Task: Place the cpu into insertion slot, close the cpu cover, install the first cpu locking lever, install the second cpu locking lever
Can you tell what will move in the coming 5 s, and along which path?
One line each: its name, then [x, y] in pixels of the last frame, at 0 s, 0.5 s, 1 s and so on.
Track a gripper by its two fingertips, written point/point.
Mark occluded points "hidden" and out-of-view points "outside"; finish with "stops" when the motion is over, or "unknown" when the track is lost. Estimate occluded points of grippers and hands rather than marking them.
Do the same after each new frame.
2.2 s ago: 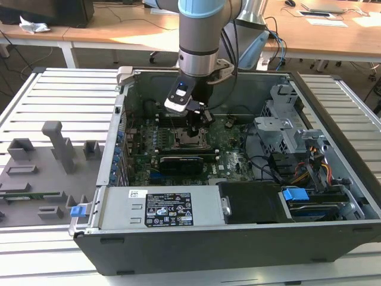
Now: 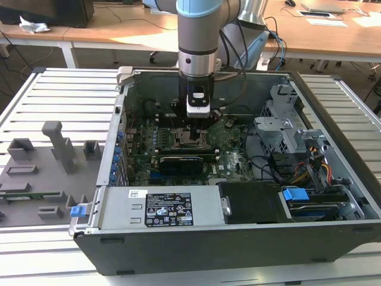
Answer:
gripper: [195, 140]/[195, 139] [196, 140]/[196, 140] [197, 140]/[197, 140] [197, 139]/[197, 139] [195, 137]/[195, 137] [195, 137]/[195, 137] [195, 137]/[195, 137] [192, 138]/[192, 138] [186, 138]/[186, 138] [181, 138]/[180, 138] [180, 139]/[179, 140]

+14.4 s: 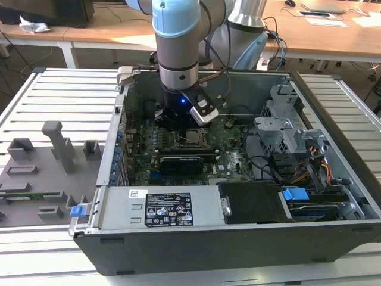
gripper: [183, 140]/[183, 140] [183, 139]/[183, 140] [183, 137]/[183, 137] [184, 135]/[184, 135] [181, 136]/[181, 136] [184, 136]/[184, 136] [192, 136]/[191, 136] [192, 132]/[192, 132] [192, 128]/[192, 128] stops

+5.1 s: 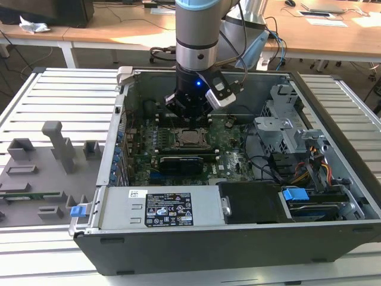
second metal cpu locking lever: [172, 122] [172, 122] [172, 122] [172, 122] [172, 122] [172, 122] [172, 122] [172, 122] [174, 120] [179, 121] [187, 123]
gripper: [193, 128]/[192, 128] [191, 128]/[191, 128] [185, 128]/[185, 128] [174, 128]/[174, 128] [168, 128]/[168, 128] [165, 122]/[165, 122] [164, 117]/[164, 117] [166, 117]/[166, 117] [170, 117]/[170, 117] [174, 117]/[174, 117] [181, 117]/[181, 117]

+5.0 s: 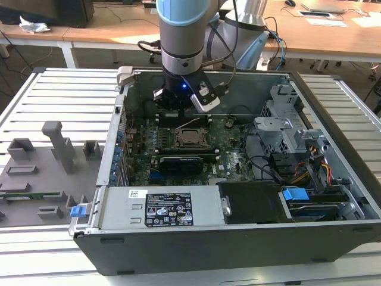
gripper: [181, 117]/[181, 117] [187, 118]/[187, 118] [187, 118]/[187, 118] [189, 120]/[188, 120] [190, 121]/[190, 121] [190, 120]/[190, 120] [190, 121]/[190, 121] [192, 124]/[191, 124] stops

